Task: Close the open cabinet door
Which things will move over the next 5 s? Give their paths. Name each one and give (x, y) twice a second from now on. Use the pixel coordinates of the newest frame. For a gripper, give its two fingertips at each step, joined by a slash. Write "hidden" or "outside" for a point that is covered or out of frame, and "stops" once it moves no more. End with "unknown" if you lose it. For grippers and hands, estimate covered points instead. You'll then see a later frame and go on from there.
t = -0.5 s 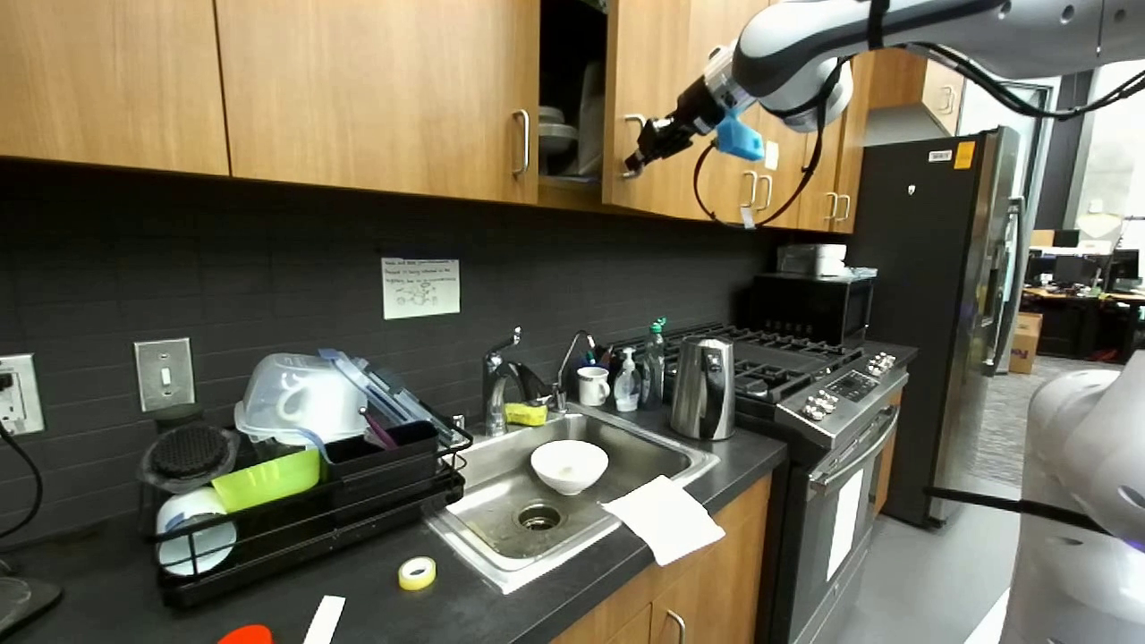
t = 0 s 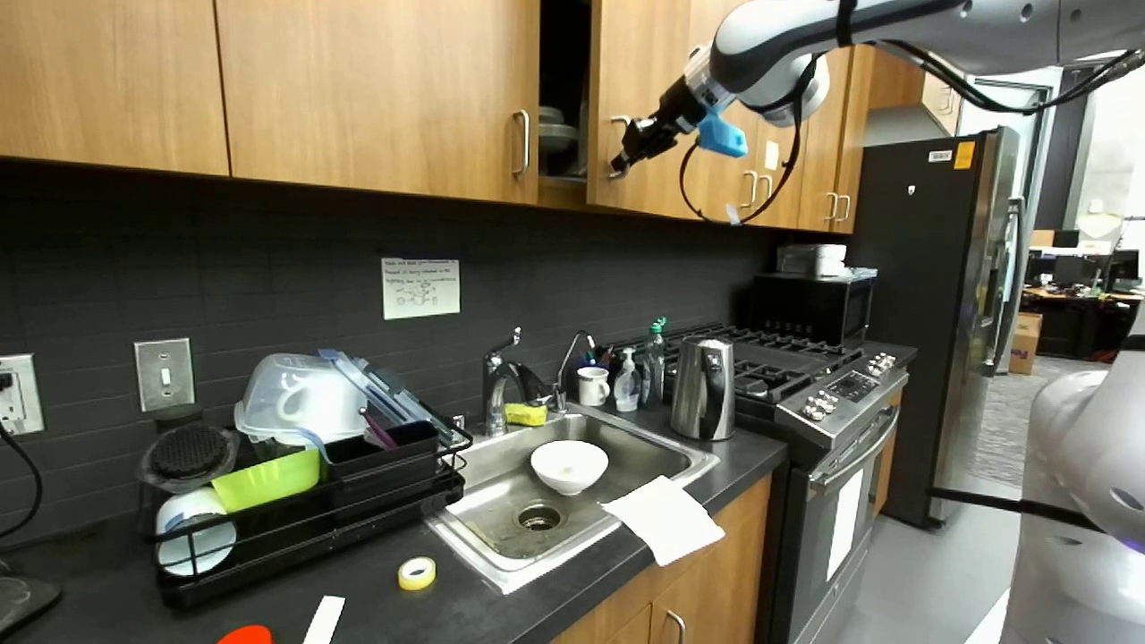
wooden cabinet door: (642, 107) (634, 107) (627, 106) (621, 106) stops
gripper: (620, 168)/(617, 168) (605, 169)/(601, 169) (591, 170)/(587, 169) (584, 170)/(580, 170) (579, 171)/(575, 170) (575, 171)/(571, 171) (572, 171)/(569, 171) (577, 173)/(564, 172) (590, 175)/(564, 177) (607, 199)/(577, 206) (637, 230)/(600, 239)

